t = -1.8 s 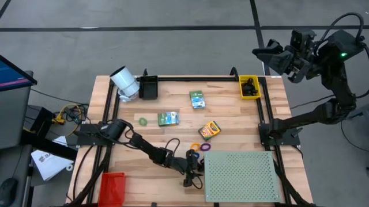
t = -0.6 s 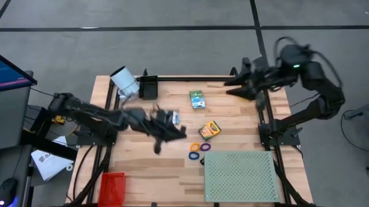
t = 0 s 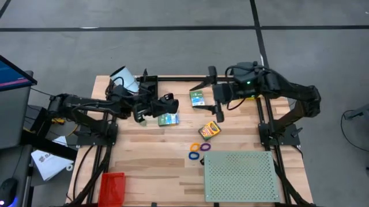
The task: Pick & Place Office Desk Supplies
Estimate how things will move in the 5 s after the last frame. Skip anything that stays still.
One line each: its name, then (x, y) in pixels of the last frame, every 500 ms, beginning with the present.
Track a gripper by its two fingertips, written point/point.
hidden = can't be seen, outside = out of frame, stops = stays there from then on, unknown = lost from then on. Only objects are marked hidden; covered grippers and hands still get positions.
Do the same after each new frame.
black hair tie: (175, 105) (180, 103) (180, 99) (184, 99) (186, 99) hidden hidden hidden (250, 82) stops
robot's left gripper: (176, 107)/(176, 107) (181, 105)/(181, 105) (181, 103)/(181, 103) (181, 103)/(180, 103) (185, 99)/(182, 100) (187, 120)/(184, 122) (186, 137)/(184, 140) (181, 136)/(178, 139) (171, 119)/(168, 123) stops
robot's right gripper: (193, 106)/(190, 91) (183, 108)/(181, 92) (179, 107)/(177, 94) (180, 99)/(180, 98) (194, 93)/(194, 93) (221, 68)/(221, 68) (244, 59)/(244, 59) (253, 68)/(253, 68) (255, 79)/(255, 79) (253, 79)/(255, 78) (249, 79)/(254, 78)

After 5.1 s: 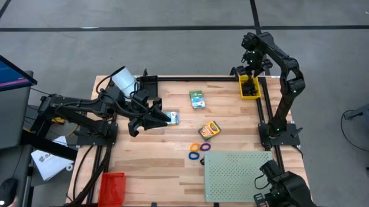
black hair tie: (204, 162) (204, 162) (204, 162) (204, 162) (204, 162) (204, 162) (204, 162) (204, 162) (199, 158) (194, 135) (190, 117)
robot's left gripper: (171, 121)/(168, 124) (170, 122)/(167, 125) (170, 137)/(169, 141) (174, 166)/(172, 173) (194, 164)/(194, 174) (201, 158)/(202, 167) (202, 160)/(203, 168) (202, 160)/(202, 162) (198, 160)/(198, 160) (187, 139)/(187, 139) (184, 109)/(184, 109)
robot's right gripper: (249, 79)/(254, 78) (248, 77)/(253, 76) (227, 55)/(230, 54) (236, 51)/(234, 49) (240, 60)/(237, 57) (246, 62)/(241, 58) (249, 62)/(244, 58) (249, 62)/(244, 58) (248, 63)/(243, 58) (234, 77)/(232, 71) (203, 100)/(203, 89)

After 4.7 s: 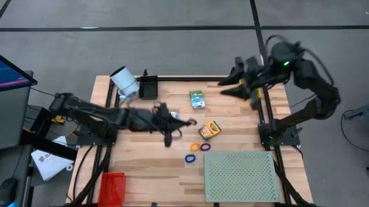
black hair tie: (192, 122) (189, 113) (187, 105) (184, 97) (181, 93) (180, 91) (182, 91) (186, 83) (201, 71) (212, 72) hidden
robot's left gripper: (187, 123)/(187, 123) (184, 104)/(184, 104) (183, 102)/(183, 102) (178, 100)/(178, 100) (175, 94)/(175, 94) (175, 92)/(175, 92) (178, 93)/(178, 93) (178, 94)/(178, 95) (177, 108)/(176, 112) (155, 137)/(155, 141) (158, 131)/(158, 135)
robot's right gripper: (220, 91)/(218, 84) (195, 105)/(195, 91) (182, 108)/(183, 94) (185, 98)/(185, 95) (185, 96)/(186, 91) (183, 97)/(186, 83) (183, 95)/(184, 87) (183, 89)/(183, 89) (194, 73)/(194, 73) (220, 74)/(220, 74) (237, 62)/(237, 62)

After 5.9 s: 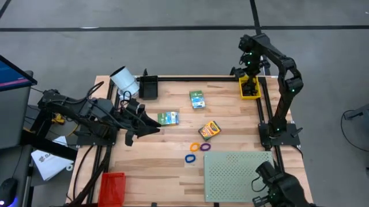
robot's left gripper: (161, 125)/(161, 129) (162, 122)/(161, 126) (162, 121)/(161, 125) (162, 122)/(161, 126) (162, 124)/(160, 127) (162, 124)/(160, 128) (162, 124)/(160, 128) (162, 125)/(160, 129) (142, 155)/(142, 160) (172, 142)/(172, 148) (167, 133)/(167, 137)
robot's right gripper: (251, 79)/(251, 79) (255, 83)/(255, 83) (258, 90)/(258, 90) (257, 89)/(257, 89) (255, 90)/(255, 90) (254, 92)/(256, 88) (244, 85)/(248, 81) (232, 67)/(232, 67) (233, 85)/(233, 85) (233, 102)/(236, 100) (235, 135)/(235, 135)

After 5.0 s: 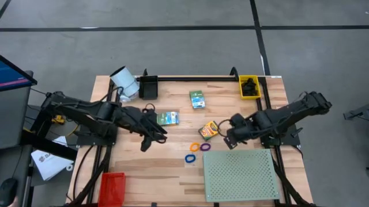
robot's left gripper: (167, 133)/(167, 137) (169, 134)/(168, 138) (169, 134)/(169, 138) (169, 134)/(169, 138) (170, 134)/(170, 138) (168, 138)/(167, 143) (164, 144)/(163, 149) (154, 144)/(154, 149) (154, 150)/(154, 154) (154, 154)/(154, 158) (154, 155)/(154, 159)
robot's right gripper: (235, 135)/(235, 135) (246, 149)/(246, 149) (242, 140)/(242, 140) (245, 134)/(249, 132) (243, 131)/(248, 129) (235, 136)/(244, 135) (228, 143)/(236, 142) (227, 149)/(235, 148) (227, 156)/(235, 155) stops

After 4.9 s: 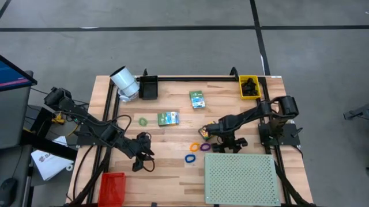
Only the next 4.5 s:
red hair tie: hidden hidden hidden (235, 147) (226, 127) (200, 106) (195, 103) (195, 104) stops
robot's left gripper: (154, 155)/(154, 159) (155, 155)/(155, 159) (155, 155)/(155, 159) (155, 155)/(155, 160) (155, 156)/(155, 160) (162, 128)/(161, 130) (180, 112)/(178, 112) (195, 102)/(194, 103) (196, 105)/(195, 106) (196, 106)/(196, 106)
robot's right gripper: (225, 159)/(233, 157) (226, 158)/(234, 156) (229, 157)/(231, 156) (235, 149)/(235, 149) (225, 127)/(225, 127) (196, 106)/(196, 106) (194, 106)/(194, 106) (195, 111)/(195, 111) stops

